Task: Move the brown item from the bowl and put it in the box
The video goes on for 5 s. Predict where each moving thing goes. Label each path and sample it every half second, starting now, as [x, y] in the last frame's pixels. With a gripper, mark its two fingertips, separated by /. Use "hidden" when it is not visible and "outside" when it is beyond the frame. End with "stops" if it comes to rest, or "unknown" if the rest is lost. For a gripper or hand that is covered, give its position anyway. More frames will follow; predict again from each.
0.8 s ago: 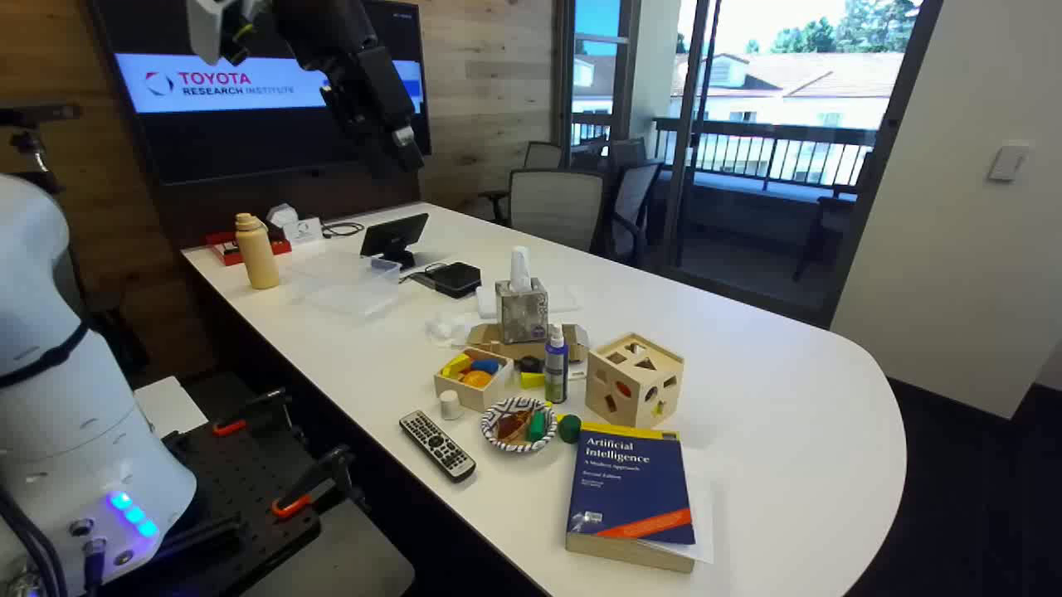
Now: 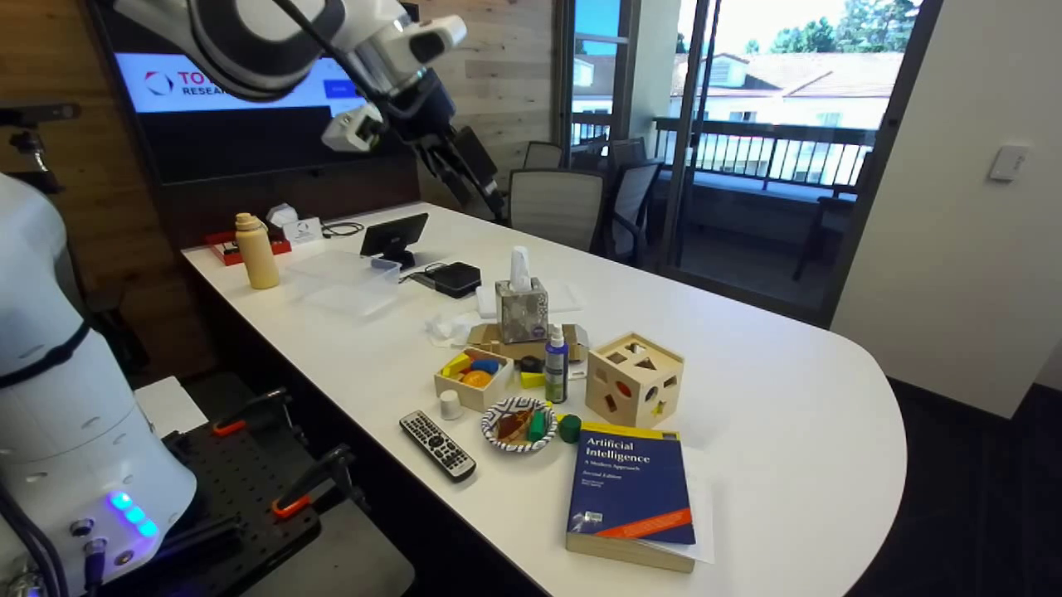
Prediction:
gripper: [499, 205]/[468, 200] [511, 305]/[484, 286] [533, 363]/[507, 343] [540, 416]/[518, 394] [543, 435]/[523, 411] [537, 437]/[517, 412] [535, 437]/[515, 413] [523, 436]/[504, 411] [518, 439]/[499, 413] stops

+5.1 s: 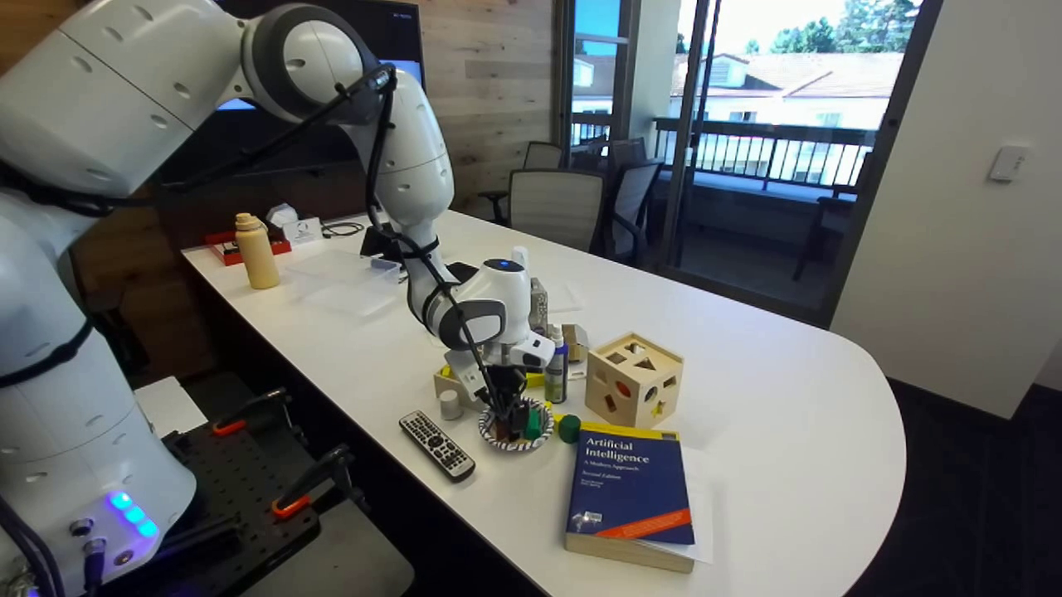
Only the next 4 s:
brown toy: [511, 426] [514, 398] [500, 367] [472, 358] [466, 365] stops
gripper: [516, 437]/[502, 419] [530, 407]/[515, 390] [508, 372]/[492, 358] [480, 365]/[461, 352] [472, 377]/[454, 363] [475, 379]/[457, 365] [481, 377]/[462, 364] [499, 371]/[473, 353] [524, 343]/[496, 327]

